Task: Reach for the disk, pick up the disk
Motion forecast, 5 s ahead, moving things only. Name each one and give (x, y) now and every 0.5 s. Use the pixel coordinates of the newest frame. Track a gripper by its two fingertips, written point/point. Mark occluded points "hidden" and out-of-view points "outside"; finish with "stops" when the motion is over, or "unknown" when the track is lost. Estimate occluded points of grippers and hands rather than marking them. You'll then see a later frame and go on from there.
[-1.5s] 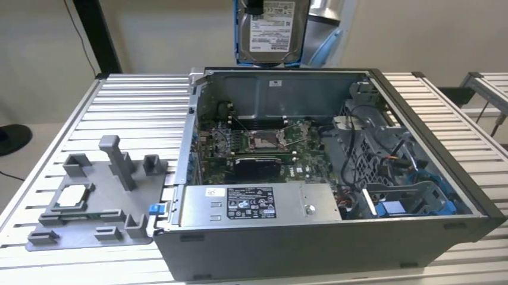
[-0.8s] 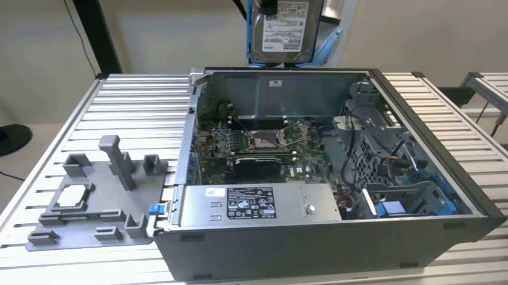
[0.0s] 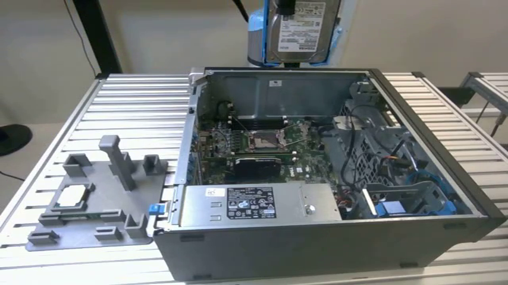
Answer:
hard disk in blue caddy: (301, 26) (313, 26) (325, 26) (335, 26) (342, 26) (350, 26) (357, 26) (364, 26) (369, 26) (374, 26) (377, 27)
black robot gripper: (286, 14)/(284, 7) (299, 15)/(297, 7) (313, 15)/(310, 8) (324, 15)/(321, 8) (332, 15)/(329, 8) (340, 16)/(337, 8) (348, 16)/(345, 9) (355, 16)/(351, 9) (361, 16)/(357, 9) (366, 16)/(362, 9) (369, 17)/(365, 10)

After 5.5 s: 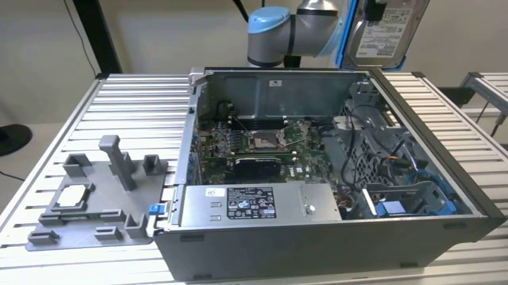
hard disk in blue caddy: (381, 29) (388, 33) (394, 37) (400, 40) (407, 44) (414, 48) (421, 52) (427, 56) (433, 60) (440, 64) (446, 68)
black robot gripper: (374, 21)/(369, 13) (381, 26)/(376, 18) (387, 31)/(382, 22) (394, 35)/(388, 26) (401, 40)/(395, 31) (409, 45)/(402, 35) (416, 50)/(409, 40) (423, 55)/(415, 44) (430, 60)/(422, 49) (437, 66)/(428, 54) (444, 71)/(435, 59)

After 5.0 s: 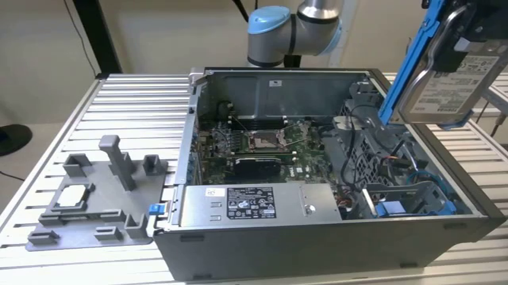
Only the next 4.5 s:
hard disk in blue caddy: (446, 68) (452, 73) (456, 77) (460, 82) (464, 87) (466, 89) (470, 90) (478, 91) (489, 92) (496, 92)
black robot gripper: (444, 71)/(435, 59) (451, 79)/(441, 65) (456, 85)/(445, 72) (460, 92)/(449, 78) (464, 99)/(452, 84) (466, 101)/(454, 86) (470, 102)/(458, 87) (477, 103)/(465, 88) (489, 104)/(477, 89) (497, 105)/(484, 89)

